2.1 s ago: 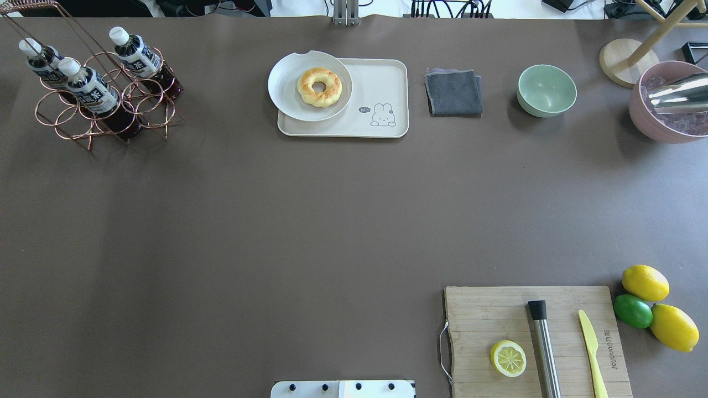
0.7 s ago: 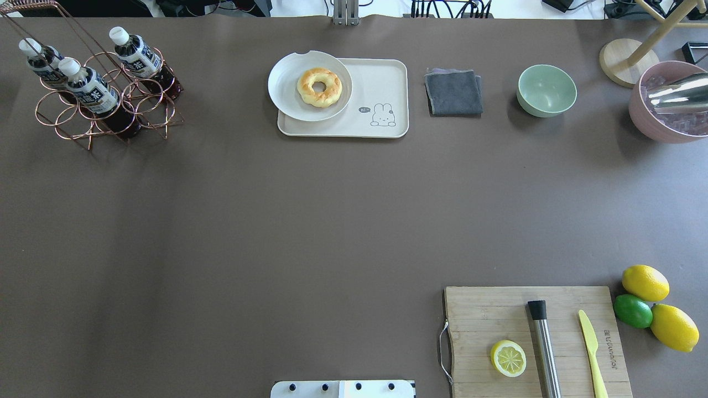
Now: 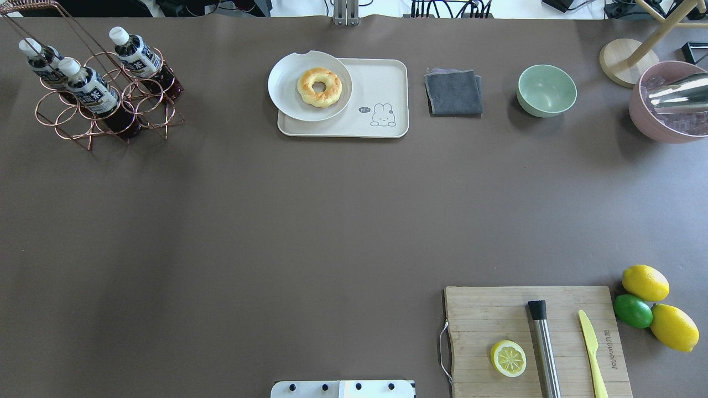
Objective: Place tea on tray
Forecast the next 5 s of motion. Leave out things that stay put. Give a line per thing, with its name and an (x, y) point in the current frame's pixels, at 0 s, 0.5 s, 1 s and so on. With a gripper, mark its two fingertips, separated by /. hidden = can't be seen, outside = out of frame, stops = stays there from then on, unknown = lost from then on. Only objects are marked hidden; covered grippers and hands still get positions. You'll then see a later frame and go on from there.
robot's left gripper: outside outside outside outside outside outside/(14, 68) (12, 78)/(57, 70) (35, 71)/(77, 64) (49, 66)/(85, 61) (52, 64)/(88, 62) (57, 65)/(89, 62)
robot's right gripper: outside outside outside outside outside (686, 130)/outside stops

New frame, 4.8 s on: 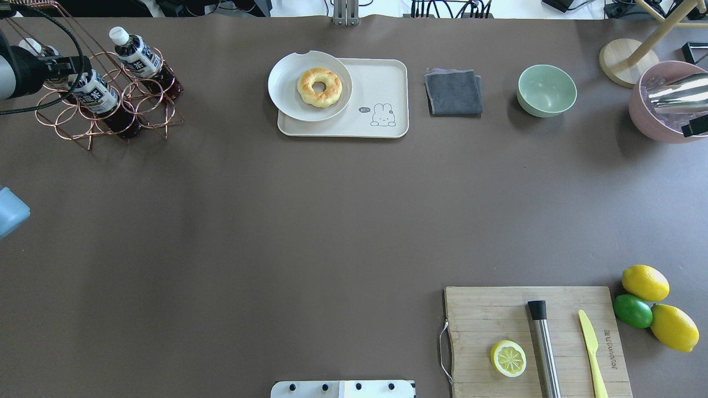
tea bottle with white cap: (101, 101) (101, 101) (103, 99) (99, 94) (87, 83) (73, 70) (58, 57) (160, 87) (276, 123) (319, 153) (342, 178)
robot's left gripper: (55, 65)/(89, 62) (59, 64)/(89, 62) (66, 61)/(84, 59) (54, 47)/(71, 45) (35, 26)/(52, 25) outside outside (197, 38)/(217, 41) (296, 100)/(316, 104) (331, 136)/(349, 140) (340, 155)/(358, 159)
robot's right gripper: (684, 131)/outside (684, 131)/outside (684, 131)/outside (685, 131)/outside (685, 131)/outside (685, 132)/outside (683, 128)/outside (661, 118)/(703, 104) (639, 115)/(679, 99) stops

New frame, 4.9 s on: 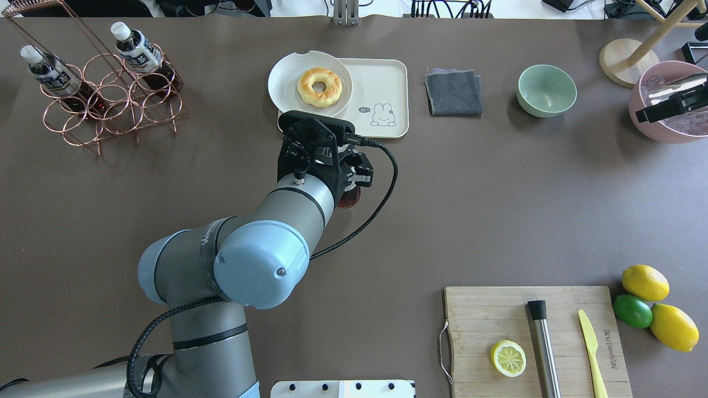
tea bottle with white cap: (342, 176) (344, 189) hidden hidden hidden (344, 197) stops
robot's left gripper: (339, 152)/(358, 156) (340, 162)/(359, 166) (338, 170)/(356, 174) (338, 170)/(356, 174) (331, 169)/(356, 175) (315, 146)/(368, 156) (251, 123)/(301, 129) (134, 136)/(180, 142) (28, 158)/(73, 169) outside/(34, 181) outside/(28, 183)
robot's right gripper: (639, 116)/(679, 100) (640, 118)/(679, 102) (640, 118)/(680, 102) (640, 118)/(680, 102) (640, 118)/(679, 102) (634, 113)/(674, 98) (556, 86)/(596, 79) (456, 89)/(498, 86) (371, 138)/(421, 131) (331, 167)/(383, 155) (315, 176)/(365, 165)

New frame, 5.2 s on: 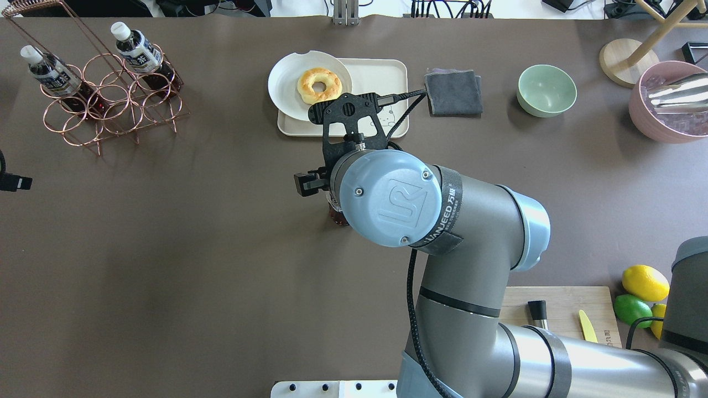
tea bottle with white cap: (344, 197) hidden hidden (344, 197) (344, 194) (344, 191) (347, 181) (364, 126) (379, 78) (388, 63) (387, 65)
robot's right gripper: (316, 177)/(365, 166) (315, 176)/(359, 166) (317, 173)/(359, 164) (323, 172)/(360, 163) (324, 172)/(360, 164) (326, 173)/(357, 166) (333, 159)/(351, 155) (361, 91)/(379, 88) (370, 34)/(387, 32) (382, 27)/(397, 25) (381, 29)/(396, 27)

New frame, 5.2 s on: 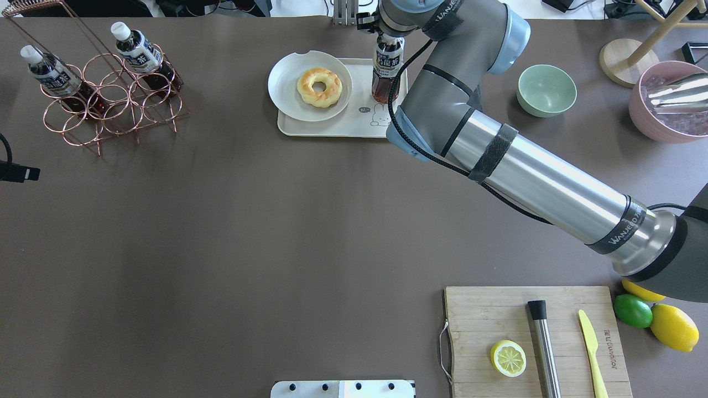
robot's left gripper: outside/(37, 173) outside/(37, 173) outside/(37, 173) outside/(33, 174) outside outside outside outside outside outside outside
robot's right gripper: (380, 30)/(395, 28) (379, 31)/(395, 29) (367, 29)/(406, 27) (381, 0)/(426, 3) (474, 6)/(524, 7) (633, 52)/(684, 42) outside outside outside stops

